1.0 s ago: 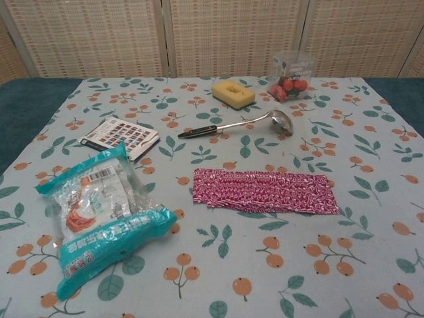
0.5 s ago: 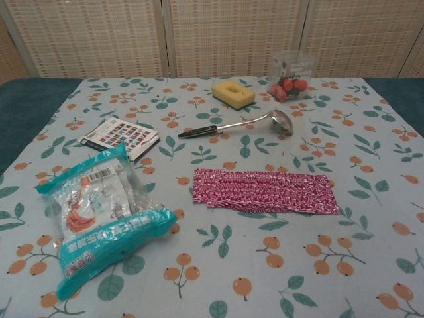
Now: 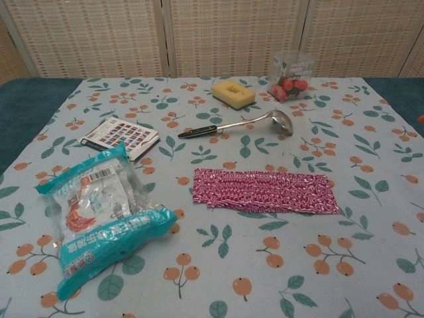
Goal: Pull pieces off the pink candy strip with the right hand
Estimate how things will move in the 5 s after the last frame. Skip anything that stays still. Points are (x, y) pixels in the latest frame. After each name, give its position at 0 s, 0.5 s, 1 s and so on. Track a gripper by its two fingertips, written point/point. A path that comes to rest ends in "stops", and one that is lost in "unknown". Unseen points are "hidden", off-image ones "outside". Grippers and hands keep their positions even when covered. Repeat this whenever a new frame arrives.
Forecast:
pink patterned square candy piece: (317, 194) (317, 194) (317, 194) (326, 192) (361, 184) (376, 185) stops
pink patterned rectangular candy piece: (309, 193) (309, 193) (309, 193) (309, 193) (309, 193) (309, 193) (309, 194) (311, 196) (344, 209) (382, 226) (397, 233)
right gripper: (418, 119)/(420, 121) (349, 172)/(351, 174) (326, 183)/(328, 185) (332, 186)/(334, 188) (372, 184)/(374, 185) (375, 171)/(377, 173) (321, 179)/(323, 181) (316, 193)/(318, 195) (344, 204)/(346, 207) (383, 219)/(386, 222) (410, 227)/(413, 229)

